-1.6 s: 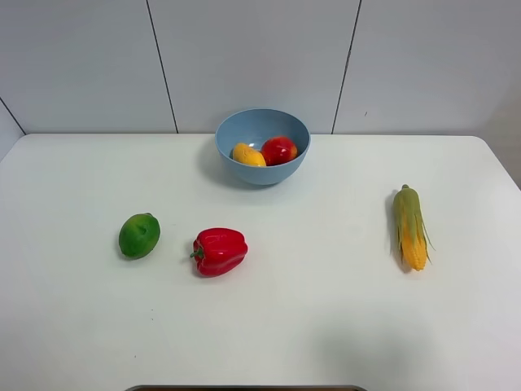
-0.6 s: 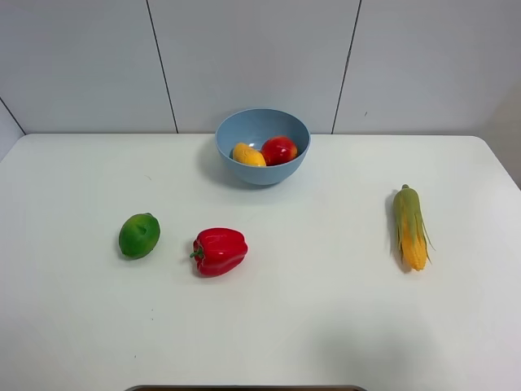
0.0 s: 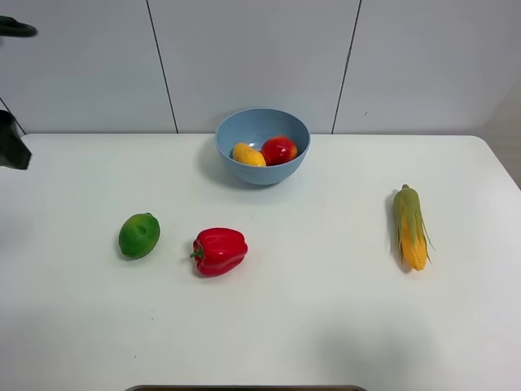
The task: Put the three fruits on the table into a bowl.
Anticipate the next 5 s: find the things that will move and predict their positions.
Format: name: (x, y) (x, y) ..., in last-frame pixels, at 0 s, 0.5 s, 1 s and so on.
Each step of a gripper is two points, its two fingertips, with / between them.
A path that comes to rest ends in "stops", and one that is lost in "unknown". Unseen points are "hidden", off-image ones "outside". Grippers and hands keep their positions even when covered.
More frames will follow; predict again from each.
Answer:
green lime: (139, 236) (139, 236) (139, 236) (139, 236) (139, 236) (139, 236) (141, 238) (143, 240) (139, 235) (128, 205) (138, 148)
black robot gripper: outside outside outside (151, 228)/(96, 206) (159, 241)/(107, 220) (166, 253)/(116, 232) (167, 255)/(123, 236) (164, 253)/(127, 237) (160, 248)/(123, 232) (153, 217)/(111, 201) (165, 157)/(119, 144)

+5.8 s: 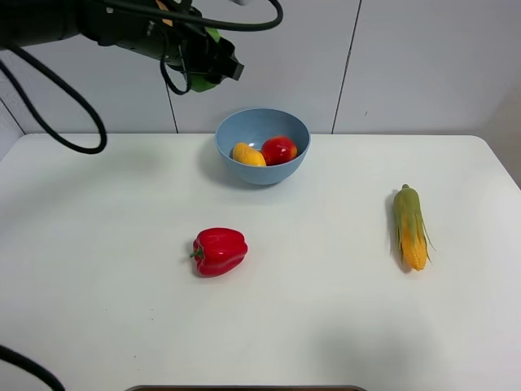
green lime: (204, 61) (239, 70) (246, 93) (250, 117) (256, 124) (255, 138) (255, 145) stops
black robot gripper: (229, 73)/(185, 60) (263, 82)/(222, 69) (267, 105)/(229, 94) (268, 129)/(233, 118) (274, 136)/(239, 125) (277, 137)/(234, 124) (274, 125)/(228, 110) (267, 108)/(221, 92) (230, 37)/(176, 19) outside outside

